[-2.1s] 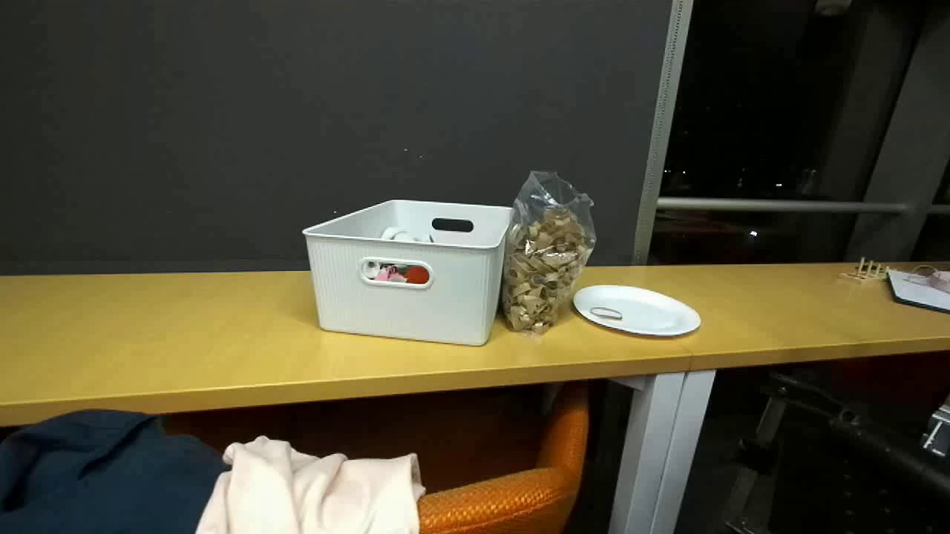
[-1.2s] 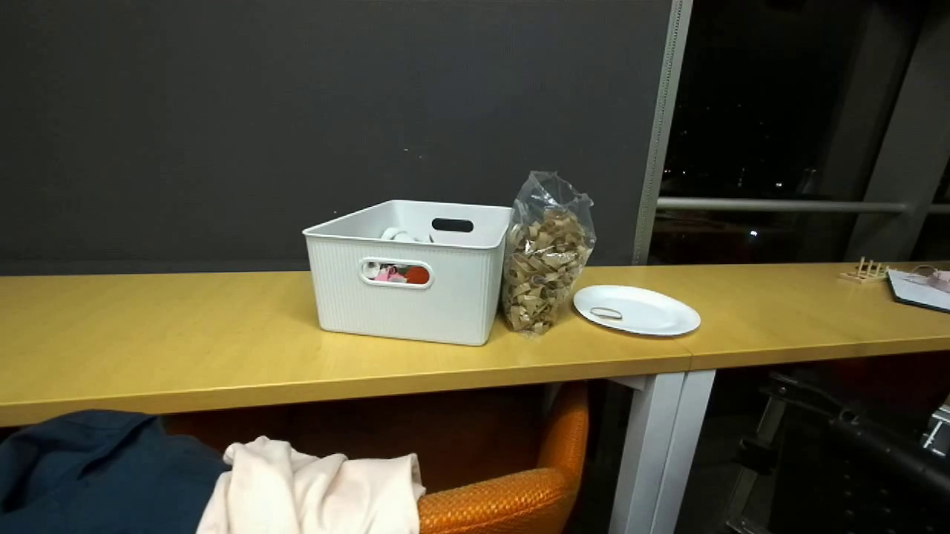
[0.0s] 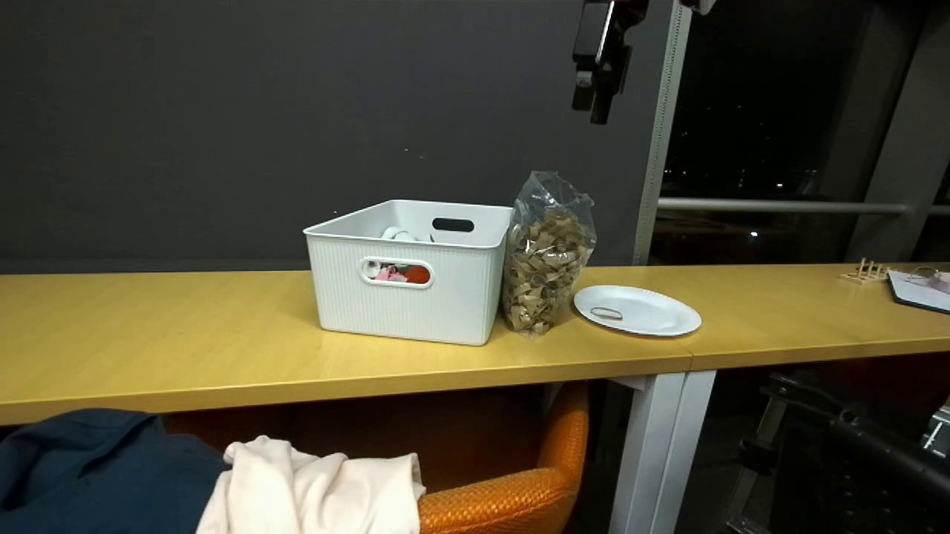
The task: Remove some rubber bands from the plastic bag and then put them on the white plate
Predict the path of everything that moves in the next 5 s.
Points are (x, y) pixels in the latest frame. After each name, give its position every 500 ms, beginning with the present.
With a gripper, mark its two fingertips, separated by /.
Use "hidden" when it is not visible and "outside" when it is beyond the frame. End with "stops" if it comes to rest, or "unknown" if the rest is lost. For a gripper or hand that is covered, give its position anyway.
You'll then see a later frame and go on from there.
gripper: (598, 123)/(582, 112) (595, 151)/(574, 143) (596, 153)/(576, 145) (583, 179)/(569, 175) (555, 191)/(539, 195) (552, 189)/(543, 192) (546, 189)/(546, 189) (558, 215)/(558, 216) (565, 227)/(554, 233) (558, 231)/(537, 244) (560, 237)/(542, 248)

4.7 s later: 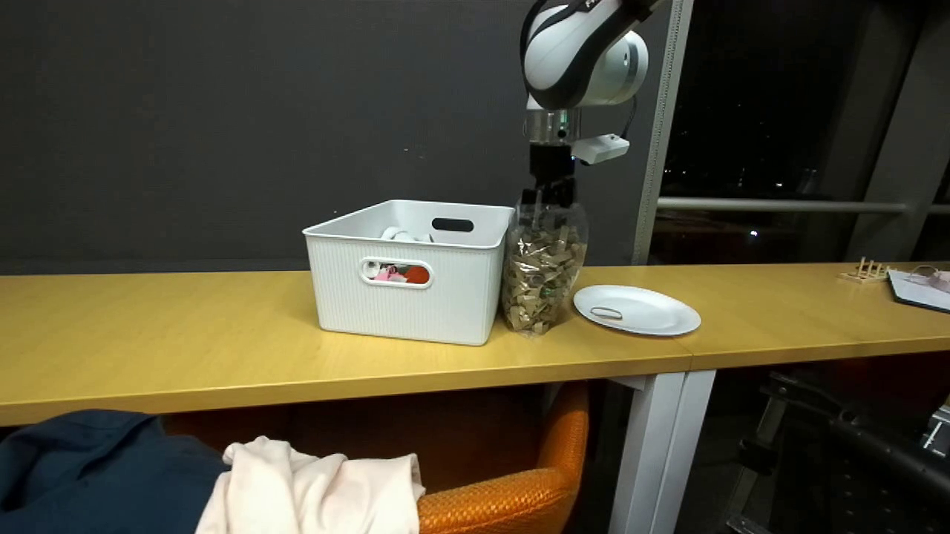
small clump of tan rubber bands: (551, 242) (552, 246) (555, 220) (559, 191) (580, 204) (606, 228) (632, 252) (628, 274) (619, 297) stops
gripper: (559, 234)/(538, 246) (560, 243)/(546, 252) (552, 243)/(551, 244) (558, 201)/(558, 201) (590, 150)/(589, 150) (651, 171)/(650, 171) (638, 246)/(637, 247) (625, 261)/(616, 262) (632, 238)/(606, 241) (633, 230)/(606, 232) (627, 258)/(620, 259)

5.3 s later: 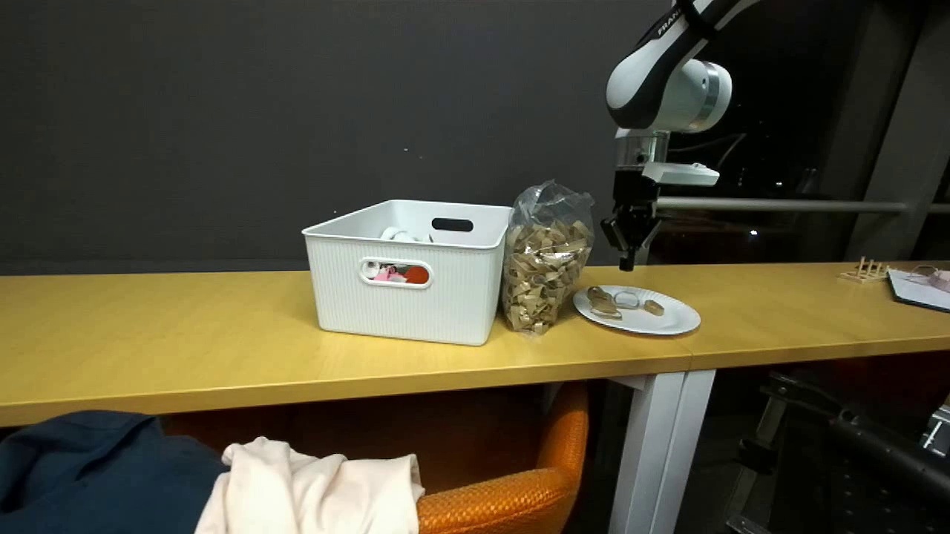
clump of tan rubber bands: (549, 251) (549, 251) (549, 251) (549, 251) (549, 251) (549, 251) (549, 251) (549, 251) (549, 249) (549, 240) (558, 213)
gripper: (627, 270)/(626, 270) (631, 261)/(631, 261) (628, 181)/(628, 181) (571, 170)/(570, 170) (549, 201)/(549, 202) (553, 218)/(543, 220) (555, 242)/(547, 244) (560, 250)/(540, 256) (553, 261)/(540, 265) (545, 257)/(543, 257) (557, 221)/(554, 222)

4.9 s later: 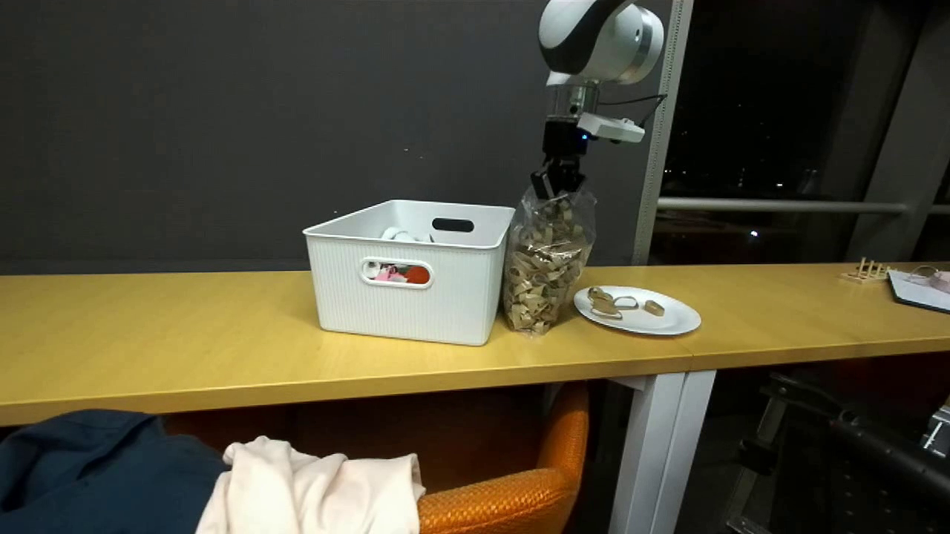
clump of tan rubber bands: (555, 220) (579, 173) (632, 168) (643, 244) (619, 300) (631, 307) stops
gripper: (554, 228)/(551, 228) (582, 176)/(579, 176) (637, 177)/(634, 177) (642, 248)/(639, 248) (625, 278)/(613, 279) (645, 264)/(614, 267) (666, 172)/(632, 176) (608, 131)/(576, 135) (560, 172)/(535, 178) (553, 193)/(545, 195) (560, 220)/(560, 220)

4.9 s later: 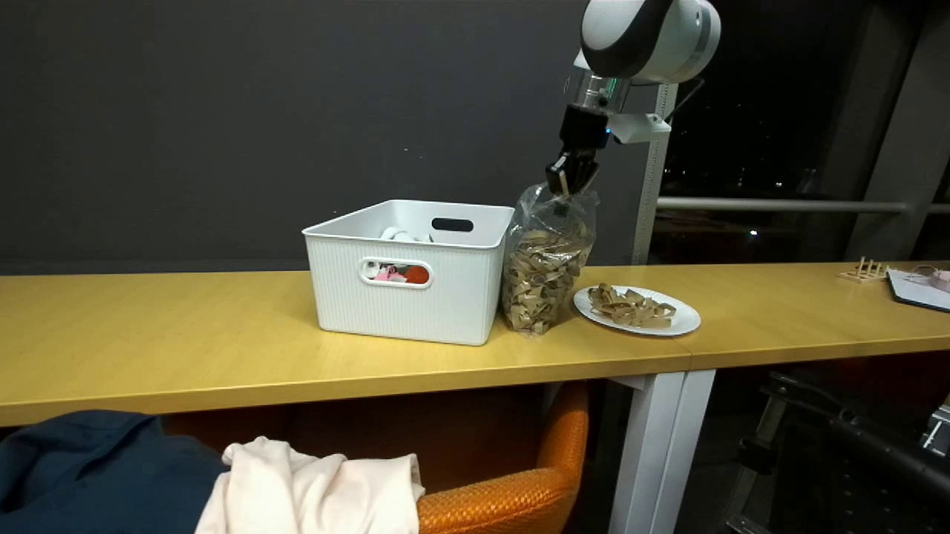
clump of tan rubber bands: (546, 260) (546, 260) (546, 260) (546, 260) (546, 260) (559, 234) (580, 192) (613, 158) (648, 199) (646, 259) (632, 291)
gripper: (560, 216)/(559, 216) (549, 239)/(549, 239) (553, 245)/(544, 250) (562, 251)/(543, 262) (554, 259)/(542, 267) (549, 257)/(548, 258) (566, 204)/(564, 204) (613, 149)/(610, 149) (663, 189)/(660, 189) (648, 258)/(645, 258) (649, 261)/(629, 263)

